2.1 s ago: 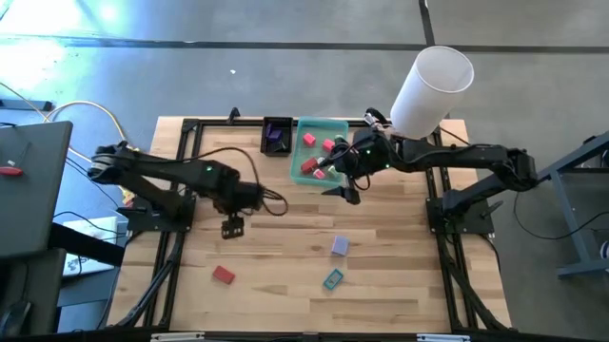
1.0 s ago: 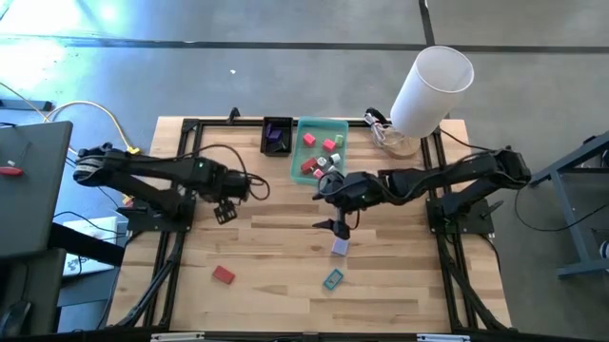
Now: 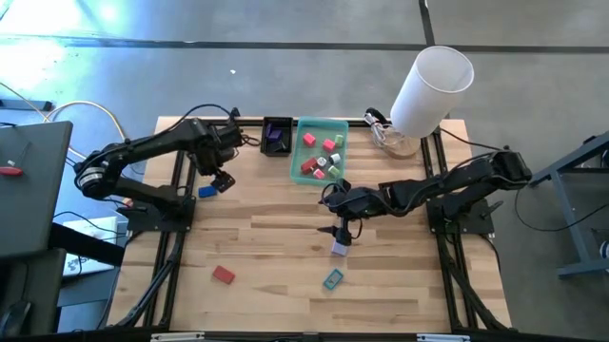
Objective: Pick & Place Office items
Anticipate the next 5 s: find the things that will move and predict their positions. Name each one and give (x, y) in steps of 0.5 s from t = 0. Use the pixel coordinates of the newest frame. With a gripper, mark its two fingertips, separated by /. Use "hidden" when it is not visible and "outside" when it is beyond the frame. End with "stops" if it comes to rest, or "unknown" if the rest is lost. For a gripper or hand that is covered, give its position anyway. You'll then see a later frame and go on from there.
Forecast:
blue block: (207, 191) (207, 191) (207, 191) (207, 191) (207, 191) (231, 183) (255, 174) (272, 160) (278, 137) (282, 130) (283, 132)
robot's left gripper: (209, 174)/(219, 186) (202, 179)/(211, 192) (206, 183)/(212, 198) (208, 184)/(214, 197) (198, 188)/(202, 200) (203, 191)/(204, 198) (229, 183)/(230, 191) (281, 156)/(282, 164) (276, 134)/(281, 139) (275, 133)/(282, 140) (276, 124)/(284, 134)

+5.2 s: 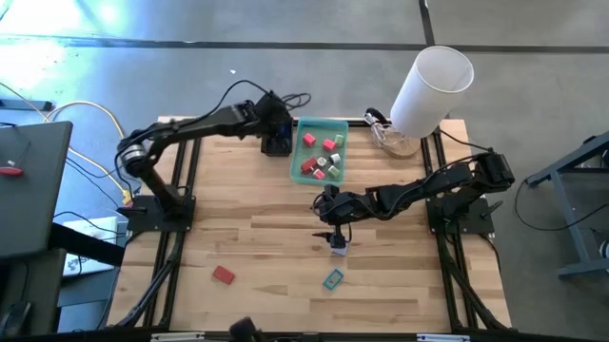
robot's left gripper: (281, 123)/(287, 135) (280, 161)/(285, 174) (260, 195)/(263, 211) (239, 213)/(240, 229) (234, 196)/(239, 211) (231, 198)/(238, 213) (228, 213)/(234, 228) (224, 221)/(229, 237) (225, 220)/(229, 236) (228, 215)/(233, 230) (230, 208)/(236, 224)
robot's right gripper: (312, 234)/(310, 210) (308, 236)/(306, 212) (303, 254)/(298, 227) (306, 262)/(300, 234) (320, 264)/(326, 242) (326, 286)/(328, 263) (328, 283)/(330, 254) (346, 270)/(336, 245) (346, 255)/(334, 233) (343, 262)/(328, 242) (349, 262)/(334, 244)

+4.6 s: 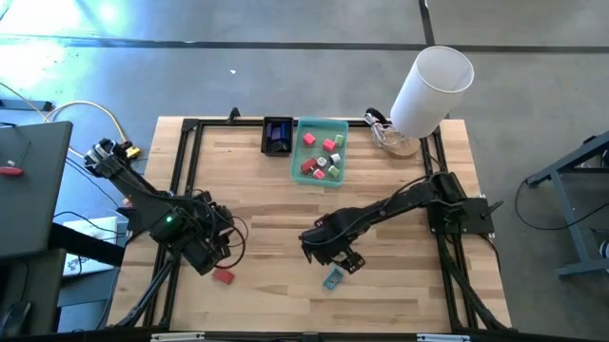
robot's left gripper: (228, 213)/(233, 229) (231, 207)/(237, 222) (238, 204)/(244, 219) (245, 201)/(250, 216) (254, 209)/(257, 225) (254, 216)/(256, 232) (252, 224)/(253, 241) stops
robot's right gripper: (344, 262)/(330, 242) (350, 261)/(335, 243) (351, 256)/(336, 238) (349, 250)/(335, 232) (346, 249)/(328, 235) (345, 252)/(328, 237) (344, 252)/(327, 237) (340, 254)/(326, 236) (339, 256)/(326, 237) (337, 255)/(324, 236) (342, 252)/(327, 235)

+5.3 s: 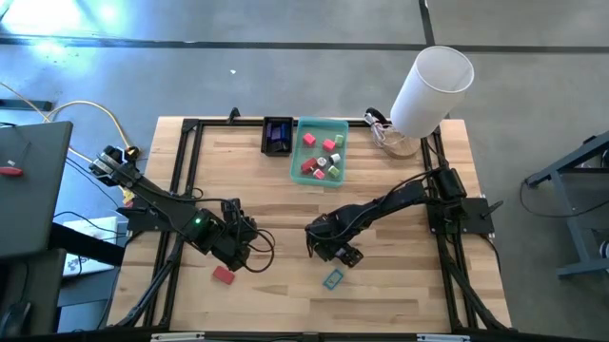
robot's left gripper: (250, 222)/(251, 238) (250, 222)/(251, 238) (250, 222)/(251, 238) (247, 220)/(246, 236) (249, 227)/(246, 242) (254, 237)/(250, 252) (250, 244)/(245, 258) stops
robot's right gripper: (344, 251)/(329, 234) (348, 247)/(334, 230) (344, 246)/(337, 232) (336, 244)/(335, 232) (329, 202)/(333, 190) (325, 148)/(334, 140) (318, 152)/(326, 145) (313, 159)/(322, 150) (316, 153)/(326, 145) (313, 155)/(322, 147) (311, 152)/(321, 144)

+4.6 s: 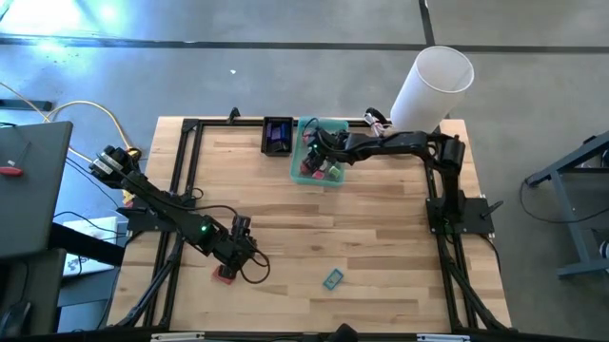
robot's left gripper: (253, 243)/(248, 258) (252, 243)/(248, 258) (252, 243)/(248, 258) (251, 244)/(247, 258) (235, 245)/(230, 259) (222, 260)/(219, 276) (222, 265)/(216, 281) (222, 266)/(216, 281) (223, 266)/(217, 280) (224, 269)/(220, 277) (233, 250)/(229, 259)
robot's right gripper: (313, 154)/(323, 146) (311, 152)/(321, 144) (308, 156)/(318, 147) (305, 154)/(315, 144) (297, 189)/(304, 173) (297, 220)/(304, 204) (297, 224)/(304, 207) (298, 233)/(303, 216) (299, 243)/(305, 226) (299, 245)/(304, 227) (303, 259)/(307, 240)

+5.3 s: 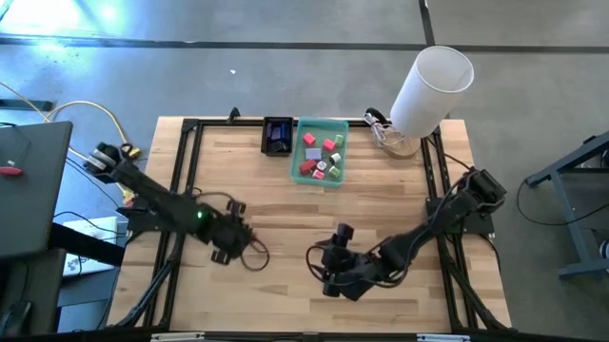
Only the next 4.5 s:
red block: hidden (265, 182) (273, 127) (276, 126) (278, 131) (279, 136) stops
robot's left gripper: (244, 230)/(241, 239) (256, 178)/(257, 186) (271, 131)/(276, 136) (272, 131)/(278, 134) (274, 135)/(283, 140) (277, 133)/(285, 140) (272, 153)/(279, 162) (259, 173)/(265, 183) (261, 187)/(266, 198) (263, 193)/(267, 205)
robot's right gripper: (310, 263)/(315, 244) (315, 261)/(322, 243) (314, 261)/(320, 245) (313, 258)/(319, 242) (313, 256)/(319, 239) (311, 259)/(316, 242) (310, 265)/(314, 247) (315, 270)/(315, 251) (344, 280)/(342, 262) (345, 281)/(343, 263)

